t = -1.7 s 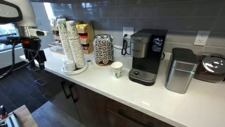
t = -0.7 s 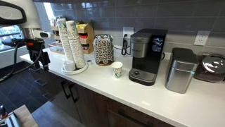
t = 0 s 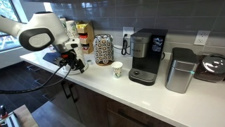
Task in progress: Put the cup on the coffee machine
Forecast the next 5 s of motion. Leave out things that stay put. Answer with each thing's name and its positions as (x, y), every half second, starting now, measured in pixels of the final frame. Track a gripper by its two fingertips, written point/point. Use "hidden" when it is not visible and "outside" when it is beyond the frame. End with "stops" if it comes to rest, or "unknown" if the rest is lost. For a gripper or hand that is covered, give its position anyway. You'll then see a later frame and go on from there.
gripper: (82, 72)/(73, 69) (85, 72)/(76, 69) (86, 72)/(77, 69) (97, 74)/(88, 70) (104, 71)/(94, 68) (111, 70)/(101, 67) (116, 73)/(106, 70) (119, 73)/(109, 70) (121, 72)/(112, 69) (123, 72)/(113, 68) (122, 72)/(114, 68)

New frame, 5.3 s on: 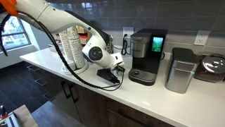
patterned paper cup: (119, 69) (120, 68) (122, 66) (125, 65) (129, 65) (133, 66) (135, 66) stops
gripper: (122, 71)/(115, 68) (123, 70)/(116, 67) (126, 67)/(117, 65) (130, 65)/(121, 62) (133, 65)/(124, 62) (137, 67)/(128, 64) (140, 67)/(131, 64) (141, 68)/(132, 65) stops

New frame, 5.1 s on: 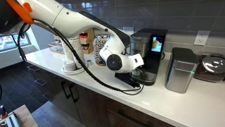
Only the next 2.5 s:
gripper: (141, 70)/(131, 65) (136, 71)/(126, 67) (128, 72)/(118, 67) (119, 71)/(110, 67) (117, 69)/(107, 66) (115, 68)/(105, 65)

